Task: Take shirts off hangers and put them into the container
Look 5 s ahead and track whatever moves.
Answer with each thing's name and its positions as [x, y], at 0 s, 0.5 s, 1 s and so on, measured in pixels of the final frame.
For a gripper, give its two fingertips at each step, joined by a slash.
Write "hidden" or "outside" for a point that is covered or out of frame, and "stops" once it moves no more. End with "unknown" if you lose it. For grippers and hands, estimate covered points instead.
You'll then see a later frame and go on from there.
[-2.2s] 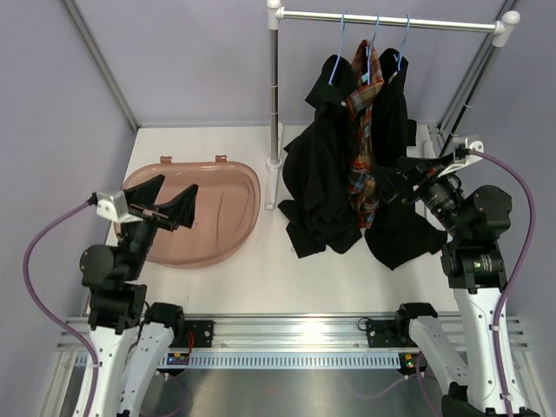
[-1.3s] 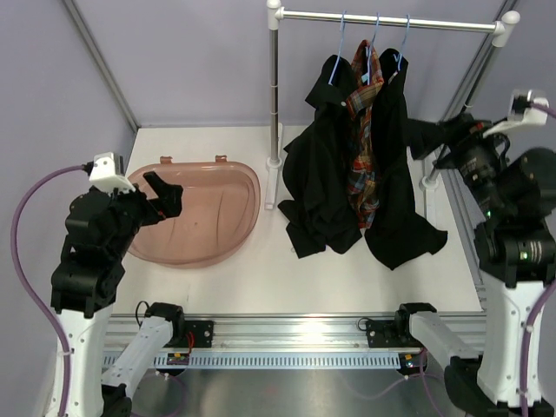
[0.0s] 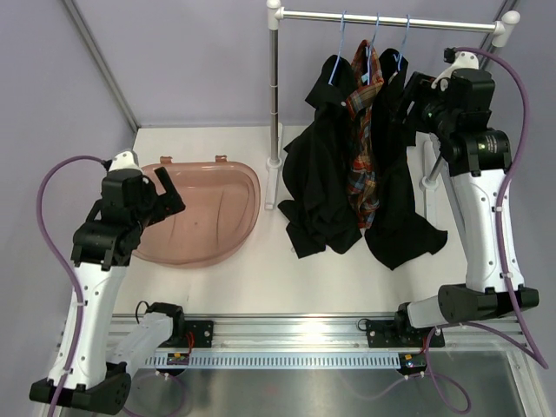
black shirt: [398, 172] [398, 172] [399, 165] [397, 162] [402, 172] [388, 203] [376, 231] [377, 246] stops
red plaid shirt: [364, 135] [364, 135] [365, 132] [362, 133] [362, 133] [352, 129] [348, 128] stops
black button-up shirt: [321, 167] [321, 167] [321, 164] [320, 164] [320, 164] [314, 161] [298, 158] [292, 156] stops
blue wire hanger: [396, 71] [396, 71] [403, 64] [404, 61] [418, 94] [374, 164] [359, 186] [352, 196] [347, 196] [343, 192] [342, 191]
blue wire hanger: [367, 73] [367, 73] [368, 70] [367, 72] [367, 72] [359, 75] [353, 76] [347, 76] stops
blue wire hanger: [334, 74] [334, 74] [335, 71] [334, 73] [334, 73] [331, 73] [328, 74] [326, 73] stops
robot's left gripper: [145, 210]/[178, 197] [140, 207]/[174, 195] [149, 204]/[182, 196] [168, 198]/[200, 196] [194, 176]/[219, 186] [284, 158]/[301, 177] [335, 174]/[353, 191] [352, 169]/[371, 187] [369, 182]/[371, 184] [360, 165]/[363, 168] [359, 168]/[362, 171]
robot's right gripper: [390, 107]/[413, 112] [384, 119]/[397, 121] [393, 112]/[393, 112] [396, 109]/[396, 109] [414, 144]/[414, 144] [372, 218]/[372, 218] [369, 249]/[369, 249] [366, 255]/[366, 255] [365, 258]/[367, 256] [378, 277]/[384, 270] [391, 283]/[392, 283]

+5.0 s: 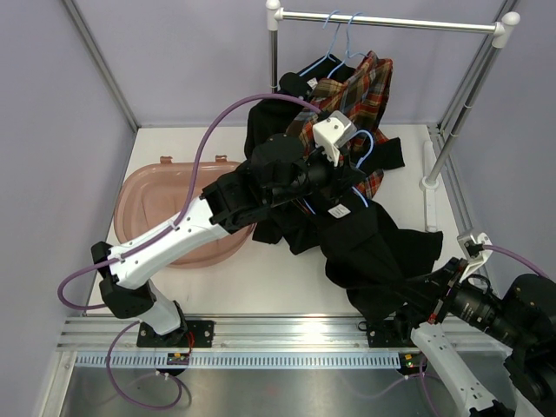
black shirt: [375, 246] [373, 243] [366, 232] [357, 227] [354, 229] [356, 233] [376, 251] [375, 276] [355, 273] [327, 267] [320, 279]
blue wire hanger: [341, 191] [339, 187] [334, 173] [326, 169] [321, 172] [319, 173] [326, 169] [330, 169] [331, 169] [333, 166] [290, 245]
robot's left gripper: [359, 169]/[362, 171] [361, 171]/[364, 174] [349, 152]/[352, 154] [340, 142]/[344, 145] [326, 148]/[329, 150] [329, 150]/[332, 152] [333, 136]/[337, 138] [336, 130]/[340, 132] [328, 123]/[332, 124] [317, 108]/[322, 108] [296, 174]/[297, 177]
robot's right gripper: [392, 283]/[392, 283] [401, 285]/[401, 285] [403, 300]/[409, 294] [400, 310]/[422, 293] [388, 279]/[411, 271] [392, 260]/[392, 260] [435, 315]/[435, 315] [457, 362]/[457, 362] [418, 380]/[418, 380] [386, 359]/[386, 359] [359, 269]/[359, 269]

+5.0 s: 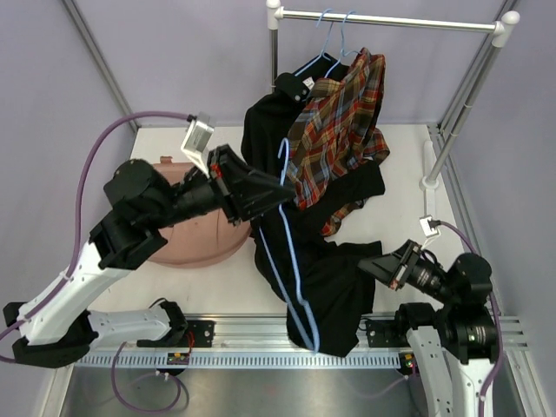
blue wire hanger: [287, 252] [281, 271] [294, 264] [301, 256] [303, 245] [306, 235] [322, 235] [383, 187] [426, 146] [430, 123] [434, 101]
robot's left gripper: [294, 187]/[295, 190] [298, 245]/[296, 249] [285, 213]/[287, 217] [306, 207]/[310, 209] [315, 187]/[319, 190] [320, 188]/[324, 191] [316, 182]/[341, 202] [244, 150]/[281, 171] [250, 185]/[287, 202] [227, 192]/[262, 205] [232, 194]/[267, 208]
robot's right gripper: [357, 261]/[357, 261] [337, 215]/[337, 215] [328, 203]/[346, 205] [357, 231]/[371, 223] [359, 260]/[370, 253] [361, 267]/[368, 260] [365, 267]/[365, 267] [423, 253]/[423, 253] [420, 181]/[420, 181] [414, 122]/[414, 122] [435, 115]/[435, 115]

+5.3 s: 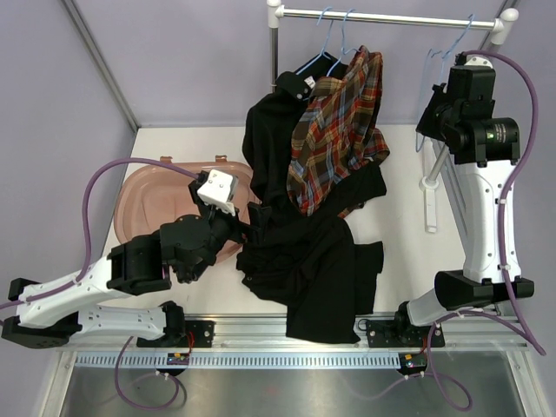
red plaid shirt: [336, 136] [336, 136] [335, 136] [335, 136] [340, 136] [344, 140] [341, 150] [320, 178] [318, 191] stops
blue wire hanger: [437, 85] [439, 85] [442, 85] [436, 86] [434, 88] [437, 88] [436, 88] [438, 88] [443, 87] [446, 85] [448, 84]
blue wire hanger: [341, 73] [341, 74] [341, 74] [341, 75] [349, 76] [359, 81] [361, 91] [342, 115] [342, 141] [341, 145] [341, 146]
robot's left gripper: [233, 194]/[269, 208] [242, 171]/[277, 185] [278, 123]/[306, 141] [300, 117]/[325, 135] [315, 121]/[315, 121] [316, 114]/[316, 114] [309, 137]/[309, 137] [283, 163]/[283, 163] [286, 179]/[286, 179] [280, 188]/[280, 188] [277, 187]/[281, 191]
robot's right gripper: [426, 124]/[426, 124] [419, 121]/[448, 130] [410, 151]/[438, 152] [412, 166]/[439, 165] [408, 172]/[434, 170] [406, 171]/[432, 170] [391, 152]/[416, 150] [343, 124]/[362, 119] [340, 118]/[359, 111] [337, 114]/[350, 109] [333, 119]/[333, 119]

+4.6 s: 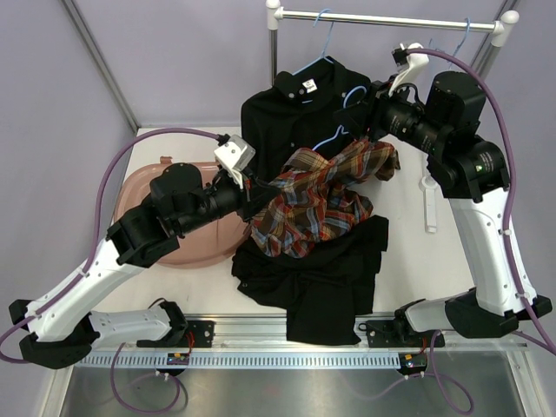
red plaid shirt: [318, 195] [319, 194] [324, 190] [323, 193] [334, 196] [336, 197] [348, 196] [360, 202] [368, 209] [363, 221] [359, 238]
blue wire hanger: [341, 146] [343, 145] [359, 140] [369, 146] [374, 147] [376, 145] [385, 141] [395, 150] [397, 154] [388, 166] [374, 189]
robot's left gripper: [280, 189]/[280, 189] [272, 185]/[282, 194] [274, 204]/[278, 207] [230, 194]/[230, 194] [243, 214]/[243, 214] [250, 223]/[250, 223] [264, 225]/[264, 225] [273, 228]/[273, 228] [285, 240]/[285, 240] [258, 223]/[281, 234] [275, 200]/[296, 220]
robot's right gripper: [335, 115]/[345, 111] [335, 118]/[335, 118] [358, 103]/[358, 103] [387, 117]/[387, 117] [405, 110]/[405, 110] [403, 109]/[404, 109] [414, 103]/[414, 103] [429, 117]/[429, 117] [440, 124]/[440, 124] [414, 126]/[414, 126] [384, 149]/[384, 149]

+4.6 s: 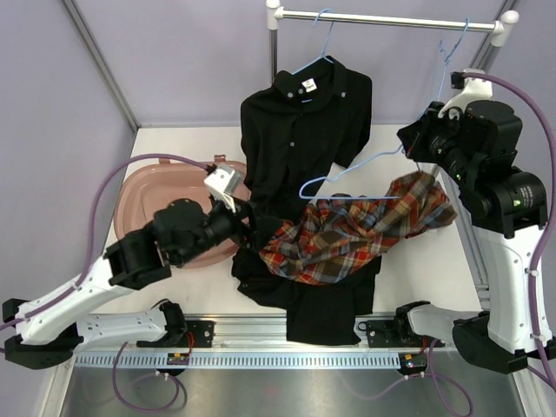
red plaid shirt: [358, 229] [359, 241] stops
blue wire hanger: [381, 174] [372, 193] [365, 193] [360, 192] [355, 192] [349, 191] [336, 181] [331, 157] [344, 129] [360, 107] [376, 84]
robot's left gripper: [259, 208]/[282, 222] [279, 204]/[300, 225] [279, 205]/[299, 228] [266, 199]/[289, 223] [263, 195]/[287, 220] [282, 204]/[300, 226] [293, 204]/[293, 204] [282, 188]/[282, 188] [317, 146]/[317, 146] [330, 96]/[331, 96] [344, 107]/[344, 107]
robot's right gripper: [403, 132]/[403, 132] [384, 148]/[384, 148] [376, 151]/[376, 151] [368, 156]/[368, 156] [363, 159]/[363, 159] [355, 148]/[355, 148] [353, 142]/[372, 139] [415, 147]/[454, 145] [452, 193]/[488, 188] [456, 201]/[491, 196] [461, 203]/[496, 198]

